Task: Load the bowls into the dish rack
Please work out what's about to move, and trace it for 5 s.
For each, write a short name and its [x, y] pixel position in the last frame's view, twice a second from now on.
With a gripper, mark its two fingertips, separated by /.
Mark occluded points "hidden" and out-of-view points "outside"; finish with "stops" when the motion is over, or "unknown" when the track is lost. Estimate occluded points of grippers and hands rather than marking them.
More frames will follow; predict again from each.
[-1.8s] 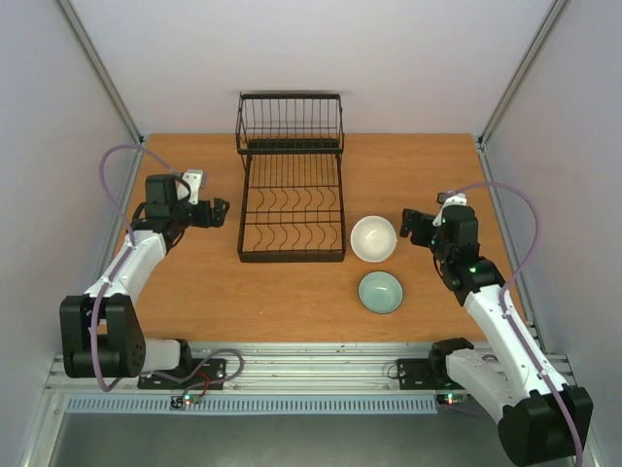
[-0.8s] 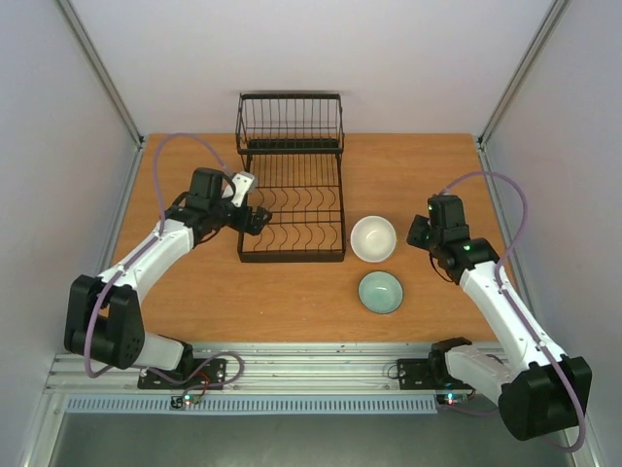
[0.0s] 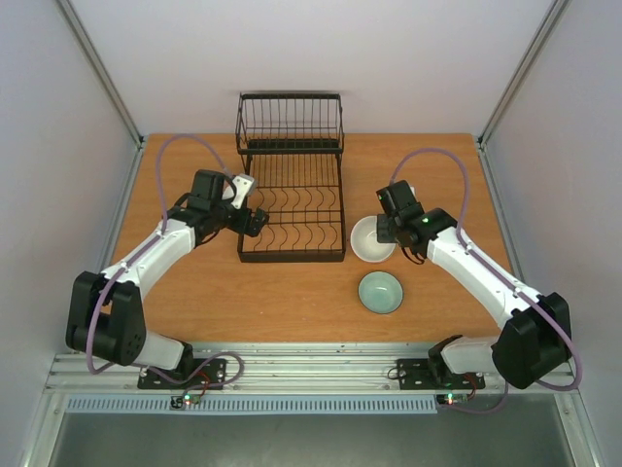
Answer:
cream bowl: [373, 238] [371, 233] [372, 233] [357, 222] [324, 214] [295, 210] [286, 215] [284, 224] [279, 219] [275, 212] [278, 214]
left gripper: [269, 214]/[263, 223] [269, 215]/[263, 224] [269, 215]/[263, 224] [274, 214]/[269, 222] [282, 212]/[279, 217] [283, 214]/[280, 218] [277, 215]/[274, 219] [270, 218]/[268, 222] stops
right gripper: [381, 236]/[392, 240] [381, 236]/[389, 239] [378, 237]/[386, 241] [365, 229]/[372, 232] [330, 220]/[336, 223] [300, 217]/[306, 220] [290, 220]/[296, 222] [289, 224]/[295, 226] [292, 217]/[298, 228] [290, 209]/[299, 227] [281, 207]/[296, 224]

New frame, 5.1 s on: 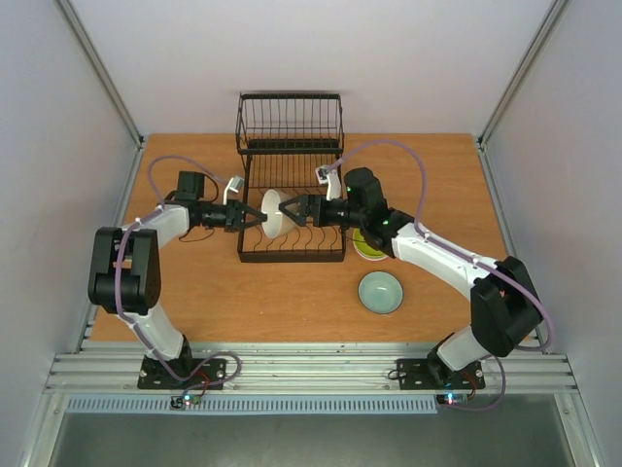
cream bowl: [278, 214] [277, 215] [279, 217] [290, 220] hidden [315, 195] hidden hidden [328, 190] stops
right gripper: [278, 205]/[294, 223] [277, 211]/[291, 225] [278, 216]/[290, 228] [282, 221]/[294, 234] [291, 210]/[301, 222] [299, 206]/[307, 218] [306, 201]/[314, 211] [311, 203]/[319, 214] [338, 194]/[341, 212] [369, 222]/[373, 236] [375, 231]/[382, 243]

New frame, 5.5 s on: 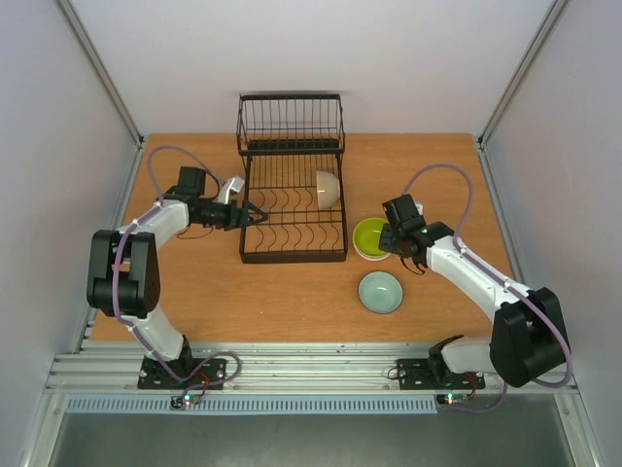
lime green bowl: [373, 238] [374, 237] [368, 219] [315, 218] [285, 221] [270, 225] [271, 226] [271, 226] [273, 227] [272, 225] [277, 221]
right gripper: [382, 240]/[390, 249] [383, 241]/[389, 246] [382, 231]/[386, 236] [329, 223]/[333, 228] [298, 223]/[302, 228] [282, 226]/[287, 231] [279, 219]/[287, 235] [275, 223]/[288, 242] stops

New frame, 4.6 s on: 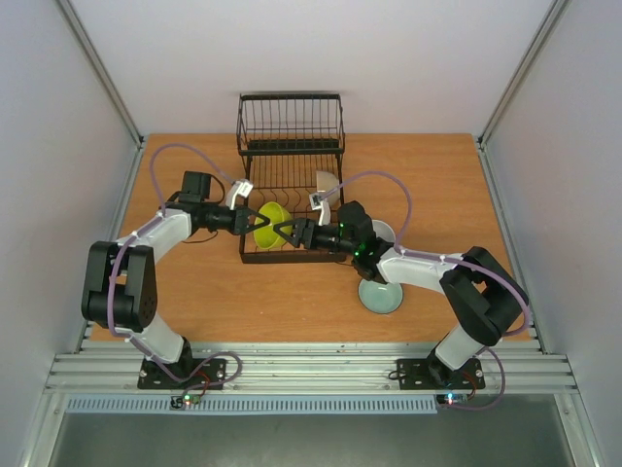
lime green bowl: [272, 225] [278, 219] [289, 206] [303, 195] [300, 192] hidden [301, 189] stops
right gripper: [273, 227]/[291, 242] [276, 222]/[291, 237] [280, 211]/[292, 226] [289, 200]/[295, 216] [288, 198]/[294, 214] [287, 197]/[293, 213] [286, 195]/[292, 211] [292, 198]/[297, 215] [320, 204]/[324, 221] [364, 240]/[370, 254] [379, 246]/[387, 254]

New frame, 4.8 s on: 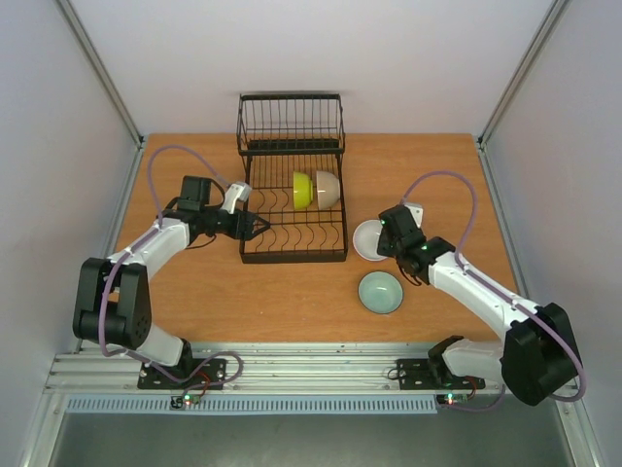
white bowl: [373, 240] [373, 240] [374, 238] [377, 228] [351, 215] [303, 214] [283, 221] [275, 226] stops
right gripper: [379, 246]/[388, 255] [378, 247]/[386, 254] [379, 246]/[385, 252] [385, 241]/[390, 247] [362, 228]/[367, 233] [315, 221]/[319, 226] [293, 228]/[298, 233] [290, 225]/[295, 235] [300, 213]/[308, 231] [294, 220]/[311, 238] [285, 220]/[307, 237]

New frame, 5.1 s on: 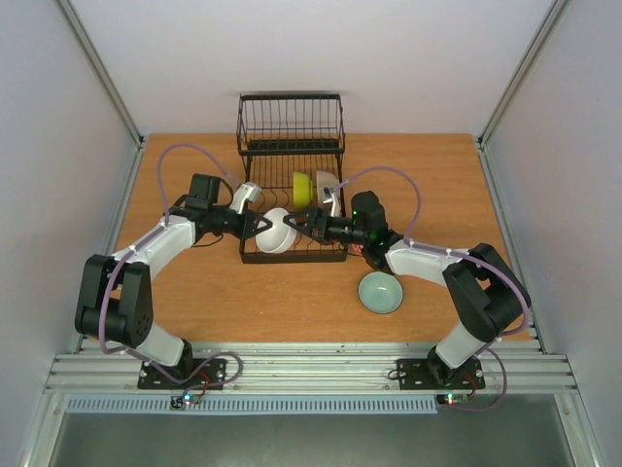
white bowl: [276, 231] [275, 231] [274, 230] [276, 220] [277, 206] [275, 197] [269, 192] [271, 192] [274, 191] stops
left gripper: [273, 223]/[271, 227] [272, 222]/[270, 226] [271, 221]/[269, 225] [270, 218]/[268, 223] [260, 210]/[257, 216] [242, 199]/[239, 207] [235, 197]/[231, 205] stops
right gripper: [283, 219]/[306, 236] [277, 227]/[297, 241] [276, 232]/[294, 243] [278, 225]/[293, 237] [275, 212]/[285, 226] [267, 204]/[274, 218] [258, 202]/[266, 214] [258, 204]/[267, 216] [257, 212]/[265, 226] [255, 221]/[264, 235] [271, 227]/[280, 241]

